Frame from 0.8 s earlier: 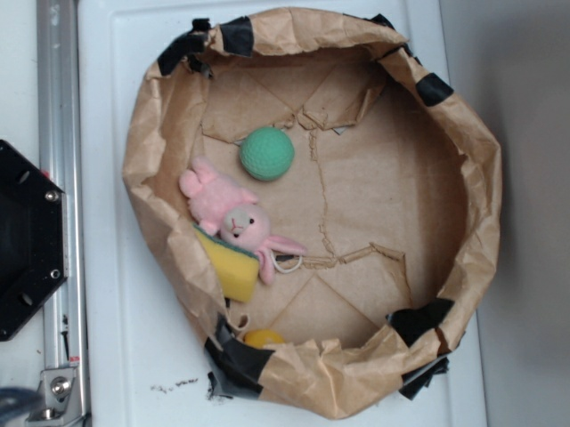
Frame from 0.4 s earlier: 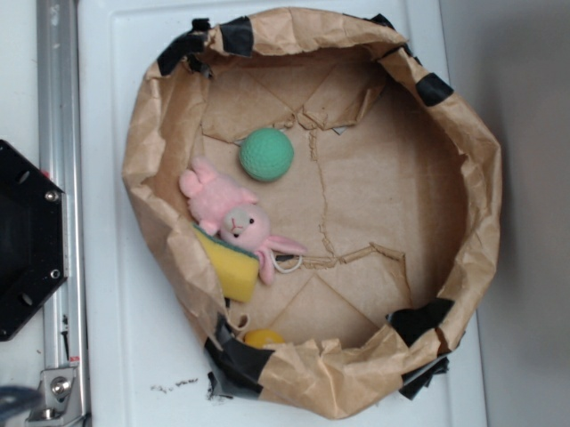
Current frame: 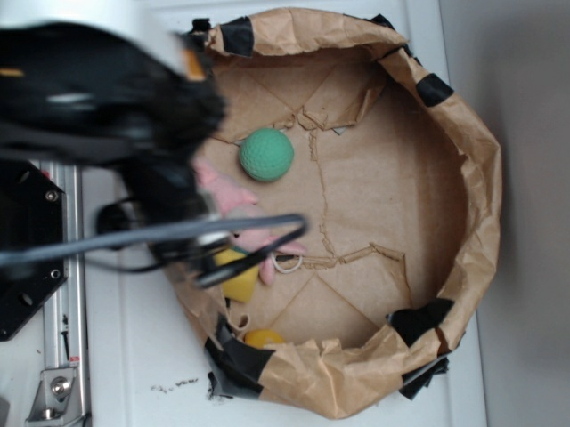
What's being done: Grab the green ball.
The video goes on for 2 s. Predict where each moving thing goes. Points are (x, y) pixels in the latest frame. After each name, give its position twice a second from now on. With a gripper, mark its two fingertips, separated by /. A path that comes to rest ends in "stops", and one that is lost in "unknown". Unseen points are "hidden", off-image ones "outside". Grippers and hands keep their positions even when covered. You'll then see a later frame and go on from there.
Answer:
green dimpled ball: (266, 154) (266, 154) (267, 156) (278, 167) (281, 168)
robot's right gripper: (160, 112)/(196, 214) (263, 121)/(304, 198) (258, 92)/(275, 170) (297, 123)/(295, 195) (299, 156)/(299, 204)

